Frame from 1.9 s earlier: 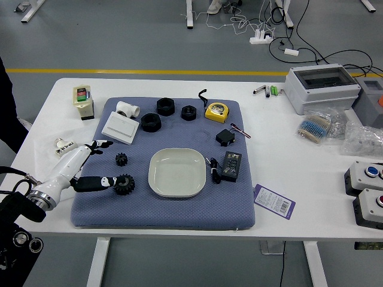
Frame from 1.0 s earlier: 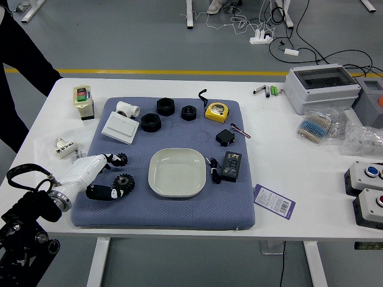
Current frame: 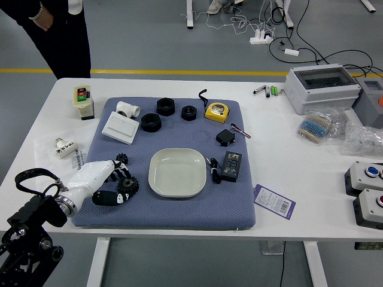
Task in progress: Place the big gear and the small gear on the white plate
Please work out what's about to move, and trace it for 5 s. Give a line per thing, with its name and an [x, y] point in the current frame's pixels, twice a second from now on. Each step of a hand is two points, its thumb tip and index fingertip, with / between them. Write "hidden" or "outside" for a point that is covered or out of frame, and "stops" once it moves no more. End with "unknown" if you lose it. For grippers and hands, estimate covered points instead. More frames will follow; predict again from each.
big black gear: [128, 186] [137, 167] [155, 154] [174, 161] [170, 181] stops
white and black robot hand: [132, 193]/[130, 176] [140, 176]/[138, 158] [157, 164]/[157, 145] [175, 172]/[176, 152] [183, 182]/[184, 141] [160, 166]/[153, 121] [137, 170]/[137, 137] [126, 168]/[125, 150] [124, 164]/[122, 153] [127, 159]/[127, 148] [136, 161]/[137, 140]

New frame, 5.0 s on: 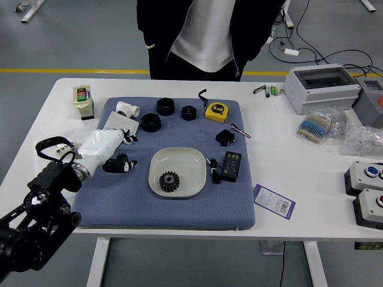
small black gear: [122, 159] [122, 159] [120, 161] [120, 160] [147, 142] [178, 160] [191, 168] stops
white and black robot hand: [136, 161]/[137, 140] [137, 176]/[135, 142] [125, 166]/[121, 157] [124, 164]/[121, 156] [152, 148]/[151, 138] [184, 159]/[185, 139] [194, 158]/[192, 123] [170, 123]/[155, 80] [112, 92]/[106, 73] [55, 88]/[77, 89] [27, 95]/[61, 99]

